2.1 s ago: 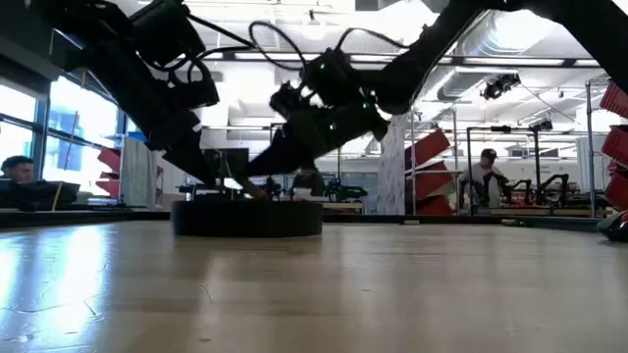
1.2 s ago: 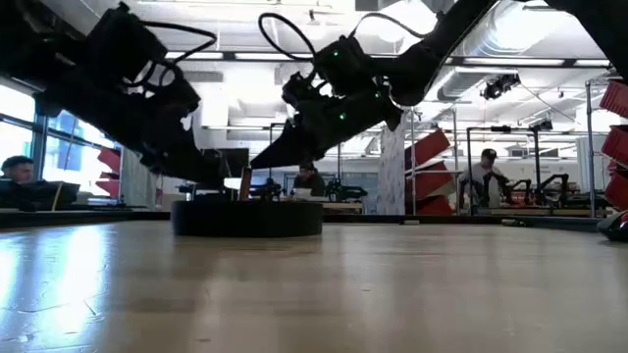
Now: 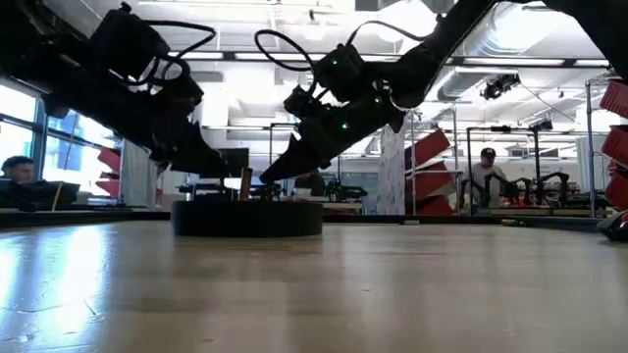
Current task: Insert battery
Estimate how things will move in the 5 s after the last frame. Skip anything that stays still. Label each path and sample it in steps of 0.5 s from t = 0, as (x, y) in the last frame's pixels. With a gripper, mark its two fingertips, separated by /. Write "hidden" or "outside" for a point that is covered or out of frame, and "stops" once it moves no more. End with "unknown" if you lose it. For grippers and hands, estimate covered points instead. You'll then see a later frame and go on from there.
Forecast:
left gripper: (228, 176)/(231, 174) (232, 176)/(235, 174) (237, 178)/(239, 177) (250, 186)/(250, 184) (259, 191)/(257, 189) (261, 191)/(258, 189) (257, 184)/(256, 182) stops
right gripper: (259, 179)/(263, 178) (253, 189)/(259, 188) (258, 196)/(264, 193) (264, 195)/(268, 193) (265, 189)/(269, 187) stops

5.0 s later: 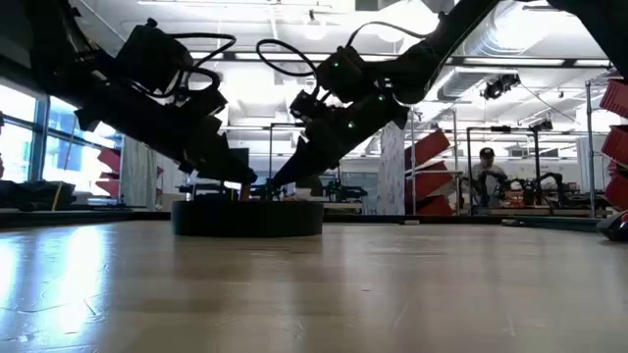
copper and black battery: (245, 184) (245, 184) (245, 184) (245, 184) (250, 184) (254, 184) (255, 177) (244, 163) (224, 158) (231, 172) (238, 186)
left gripper: (255, 182)/(256, 179) (252, 187)/(253, 184) (250, 193)/(251, 189) (247, 198)/(249, 194) (250, 200)/(252, 196) (253, 201)/(254, 197) (252, 194)/(253, 190) (240, 179)/(243, 176) (215, 172)/(219, 169) (219, 183)/(222, 181) (222, 195)/(226, 193)
right gripper: (268, 186)/(272, 184) (268, 186)/(272, 184) (267, 186)/(271, 184) (267, 186)/(271, 184) (267, 186)/(271, 184) (267, 187)/(271, 185) (276, 177)/(279, 175) (287, 164)/(290, 162) (281, 173)/(285, 171) (278, 168)/(282, 166) (276, 163)/(279, 161)

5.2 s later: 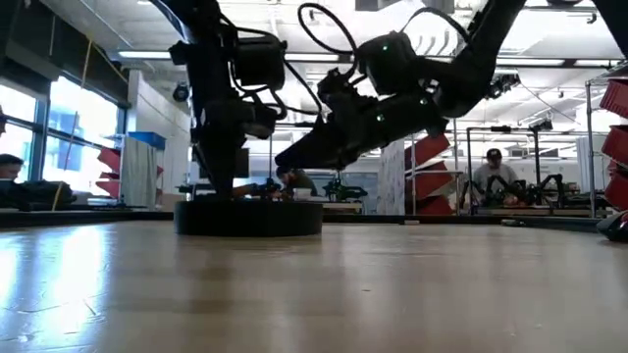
left gripper: (224, 200)/(228, 198) (228, 200)/(232, 198) (230, 200)/(234, 198) (234, 198)/(238, 197) (238, 196)/(243, 195) (230, 173)/(234, 171) (228, 179)/(233, 177) (230, 186)/(235, 184) (233, 191)/(237, 189) (233, 196)/(237, 194) (232, 200)/(235, 198)
right gripper: (275, 161)/(278, 159) (265, 185)/(269, 182) (265, 186)/(269, 183) (266, 187)/(270, 185) (267, 189)/(271, 187) (268, 197)/(272, 195) (285, 188)/(288, 186) (293, 189)/(297, 187) (299, 193)/(303, 191) stops

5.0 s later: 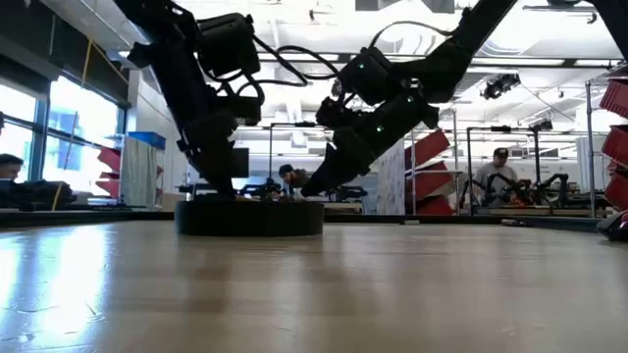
left gripper: (232, 200)/(235, 198) (236, 202)/(240, 200) (241, 204)/(245, 202) (239, 196)/(243, 194) (231, 184)/(235, 182) (224, 175)/(228, 172) (217, 166)/(221, 163) (205, 150)/(209, 147) (193, 135)/(198, 131) (182, 120)/(186, 116) (188, 134)/(194, 128)
right gripper: (300, 194)/(304, 192) (293, 187)/(297, 185) (281, 171)/(284, 168) (272, 158)/(275, 155) (262, 166)/(266, 163) (248, 183)/(253, 180) (234, 200)/(239, 197) (251, 177)/(255, 175) (267, 154)/(271, 152) (283, 131)/(286, 129) (283, 149)/(288, 147)

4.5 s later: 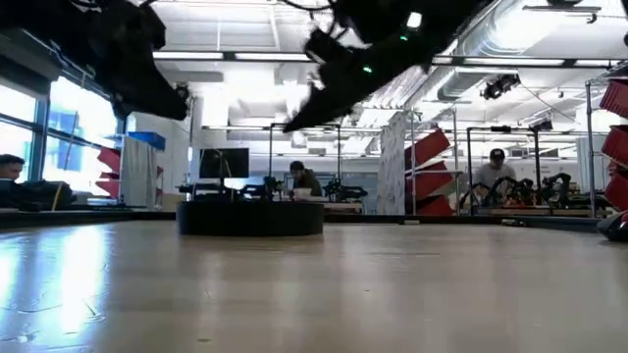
round black wall clock: (250, 219) (250, 219) (250, 219) (237, 219) (215, 219) (214, 219) (214, 219) (216, 219) (224, 219) (232, 220) (194, 218)
left gripper: (182, 120)/(186, 116) (188, 134)/(194, 128) (200, 133)/(207, 127) (201, 130)/(207, 124) (160, 125)/(166, 119) (149, 133)/(157, 129) (144, 167)/(157, 163) (149, 195)/(163, 186) (162, 213)/(177, 200) (174, 219)/(188, 205) (153, 216)/(170, 205)
right gripper: (283, 131)/(286, 129) (283, 149)/(288, 147) (284, 183)/(286, 179) (245, 210)/(241, 198) (203, 211)/(201, 200) (197, 186)/(201, 180) (208, 193)/(212, 188) (229, 206)/(232, 197) (238, 213)/(241, 202) (238, 212)/(242, 202) (251, 173)/(255, 168)

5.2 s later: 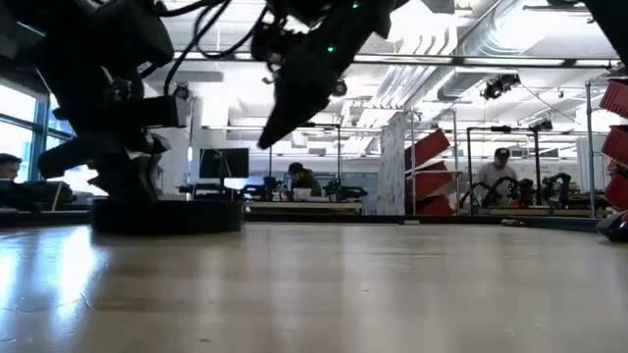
round black wall clock: (167, 218) (151, 203) (163, 175) (170, 162) (167, 158) (172, 155) (184, 152) (196, 150) (200, 149) (192, 147) (185, 146)
left gripper: (137, 215)/(156, 205) (130, 192)/(145, 181) (146, 145)/(159, 132) (154, 121)/(168, 108) (152, 115)/(166, 101) (151, 97)/(171, 84) (149, 69)/(175, 59) (147, 39)/(179, 31) (145, 22)/(182, 15) outside outside
right gripper: (259, 148)/(264, 146) (273, 186)/(272, 180) (268, 187)/(264, 185) (247, 165)/(249, 141) (228, 152)/(232, 122) (222, 147)/(233, 117) (219, 138)/(241, 112) (217, 128)/(248, 107) (216, 116)/(252, 106) (217, 99)/(251, 111) (217, 86)/(249, 115)

